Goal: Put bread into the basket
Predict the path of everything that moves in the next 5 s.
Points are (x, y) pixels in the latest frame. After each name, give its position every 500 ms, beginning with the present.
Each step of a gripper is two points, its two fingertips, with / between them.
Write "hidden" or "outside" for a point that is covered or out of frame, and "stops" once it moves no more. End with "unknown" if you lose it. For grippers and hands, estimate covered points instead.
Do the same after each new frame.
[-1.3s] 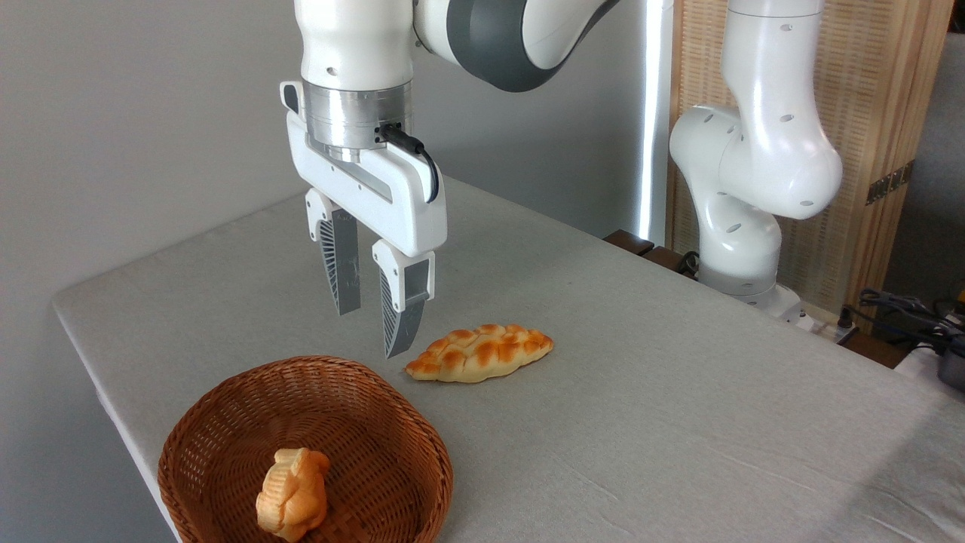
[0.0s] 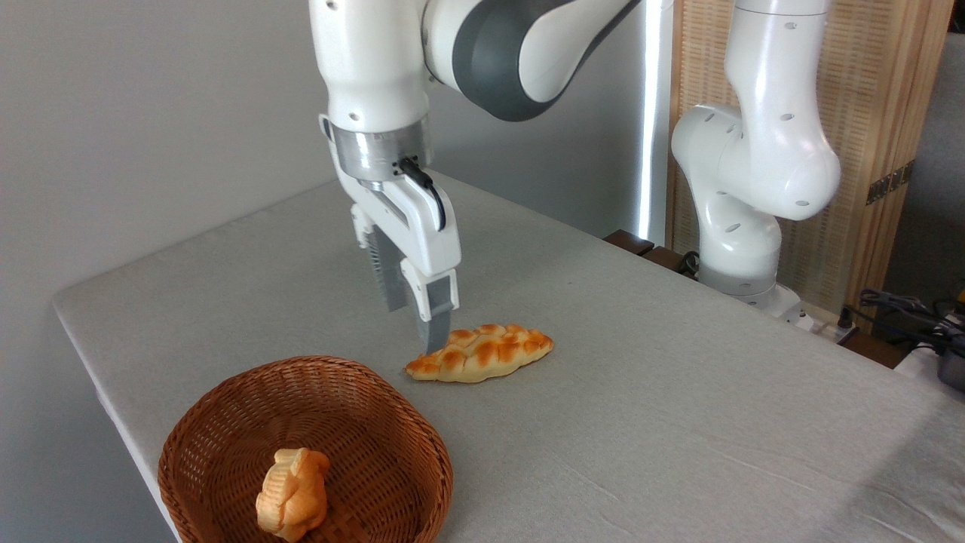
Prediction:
long braided bread loaf: (481, 353) (481, 353) (481, 353) (481, 351) (480, 351) (470, 341) (414, 322) (349, 342) (298, 388) (269, 428) (261, 449)
robot gripper: (397, 308)/(436, 350) (458, 311)/(466, 359) (470, 317)/(470, 370) (463, 336)/(464, 382) (460, 341)/(460, 377) (450, 330)/(449, 361) (397, 309)/(394, 338) (331, 324)/(333, 356) (276, 364)/(285, 400) (250, 366)/(267, 413) (268, 320)/(299, 376)

